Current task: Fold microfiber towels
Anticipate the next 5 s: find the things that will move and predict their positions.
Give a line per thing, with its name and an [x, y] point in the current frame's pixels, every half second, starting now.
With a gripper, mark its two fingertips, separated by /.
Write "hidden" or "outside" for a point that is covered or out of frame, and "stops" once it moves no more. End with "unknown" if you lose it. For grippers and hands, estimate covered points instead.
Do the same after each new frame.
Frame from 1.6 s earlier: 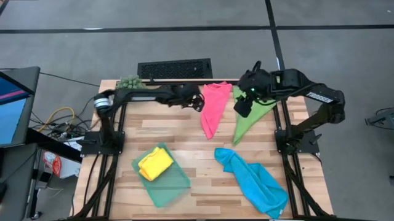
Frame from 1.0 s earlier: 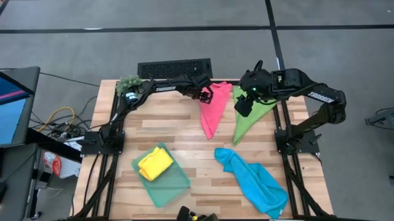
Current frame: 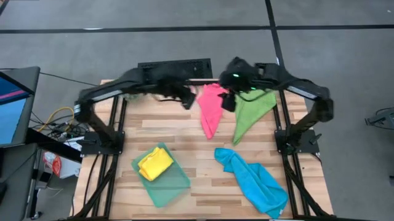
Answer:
pink microfiber towel: [213, 108] [213, 109] [213, 110] [214, 110] [201, 97] [206, 113] [209, 120] [210, 123] [211, 126] stops
robot's left gripper: [191, 91]/[195, 95] [147, 88]/[152, 91] [141, 88]/[146, 91] [143, 89]/[149, 92] [148, 91]/[154, 95] [162, 113]/[166, 117] [164, 115]/[168, 119] stops
robot's right gripper: [218, 95]/[220, 85] [206, 101]/[205, 93] [213, 96]/[213, 89] [215, 98]/[215, 98] [205, 91]/[205, 90] [211, 111]/[211, 111] [224, 127]/[224, 124] [212, 139]/[209, 130] [217, 155]/[213, 148] [215, 151]/[212, 144] [218, 152]/[215, 146]

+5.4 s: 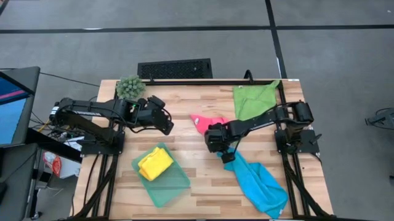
pink microfiber towel: [211, 128] [213, 140] [223, 130] [226, 139] [228, 145] [228, 148] [229, 150] stops
robot's left gripper: [165, 113]/[169, 116] [180, 109]/[184, 113] [190, 111]/[193, 114] [192, 113]/[194, 119] [215, 127]/[216, 132] [231, 131]/[231, 136] [233, 136]/[232, 143] [236, 135]/[235, 142] [233, 139]/[232, 146] stops
robot's right gripper: [217, 148]/[217, 148] [219, 121]/[219, 121] [225, 115]/[225, 115] [238, 154]/[237, 154] [243, 172]/[243, 171] [244, 177]/[244, 176] [242, 178]/[242, 177] stops

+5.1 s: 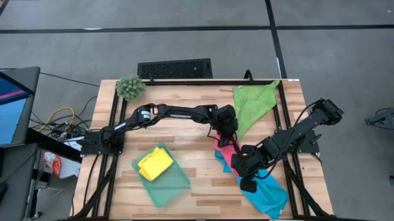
pink microfiber towel: [228, 152] [224, 139] [208, 122] [201, 115] [195, 111] [196, 115] [196, 119] stops
robot's left gripper: [234, 141]/[234, 141] [219, 119]/[219, 120] [196, 105]/[196, 105] [178, 106]/[178, 106] [182, 100]/[182, 100] [182, 110]/[185, 116] [184, 116]/[186, 122] [182, 118]/[184, 124] [178, 118]/[181, 123] [175, 119]/[180, 124] [178, 118]/[183, 122]
robot's right gripper: [240, 176]/[240, 175] [237, 168]/[237, 168] [225, 131]/[225, 131] [218, 114]/[219, 114] [210, 109]/[210, 109] [209, 117]/[209, 117] stops

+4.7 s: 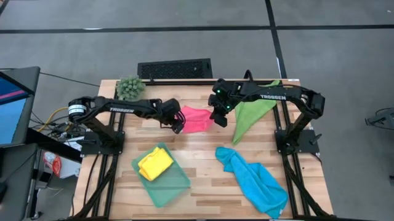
pink microfiber towel: [196, 120] [196, 120] [196, 120] [197, 117] [197, 110] [194, 100] [191, 84] [190, 94] [190, 106] [191, 106] [193, 104]
robot's left gripper: [176, 120]/[181, 124] [178, 118]/[183, 123] [181, 119]/[182, 120] [182, 112]/[182, 112] [166, 95]/[166, 95] [160, 84]/[160, 84] [161, 59]/[161, 59] [166, 94]/[166, 94] [166, 120]/[166, 120] [166, 104]/[166, 104] [168, 101]/[168, 101]
robot's right gripper: [210, 119]/[210, 118] [210, 119]/[210, 118] [210, 119]/[210, 118] [211, 118]/[211, 118] [217, 97]/[217, 96] [215, 85]/[215, 85] [215, 61]/[215, 61] [209, 96]/[209, 95] [209, 119]/[209, 119] [212, 102]/[212, 101] [213, 91]/[213, 91]

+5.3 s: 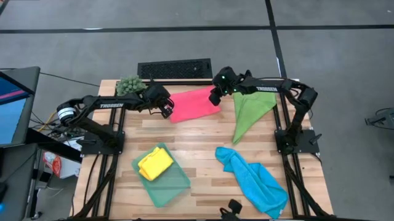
pink microfiber towel: [193, 104] [193, 103] [193, 103] [192, 103] [192, 103] [192, 104] [192, 106] [194, 110] [196, 114] stops
robot's left gripper: [167, 100]/[167, 100] [169, 98]/[169, 98] [168, 97]/[168, 97] [167, 96]/[168, 98] [170, 92]/[172, 94] [172, 95]/[173, 96] [178, 118]/[178, 118] [183, 117]/[183, 117] stops
robot's right gripper: [211, 92]/[211, 91] [211, 87]/[212, 87] [212, 88]/[213, 87] [211, 87]/[214, 84] [212, 92]/[216, 89] [215, 98]/[217, 95] [215, 124]/[217, 121] [222, 110]/[224, 107] [221, 114]/[223, 111] stops

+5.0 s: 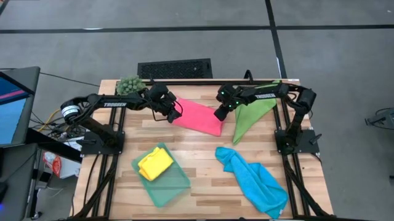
robot's left gripper: [182, 115]/[182, 115] [182, 115]/[182, 115] [184, 95]/[184, 95] [188, 99]/[188, 99] [188, 100]/[188, 100] [188, 99]/[188, 99] [186, 100]/[186, 100] [184, 103]/[184, 103] [184, 103]/[184, 103] [184, 104]/[184, 104] [185, 95]/[185, 95]
robot's right gripper: [220, 111]/[220, 111] [220, 108]/[220, 108] [220, 113]/[220, 112] [218, 119]/[218, 119] [219, 120]/[219, 120] [219, 120]/[219, 120] [219, 120]/[220, 120] [222, 118]/[223, 118] [226, 116]/[226, 116] [225, 114]/[225, 114] [224, 107]/[227, 104]

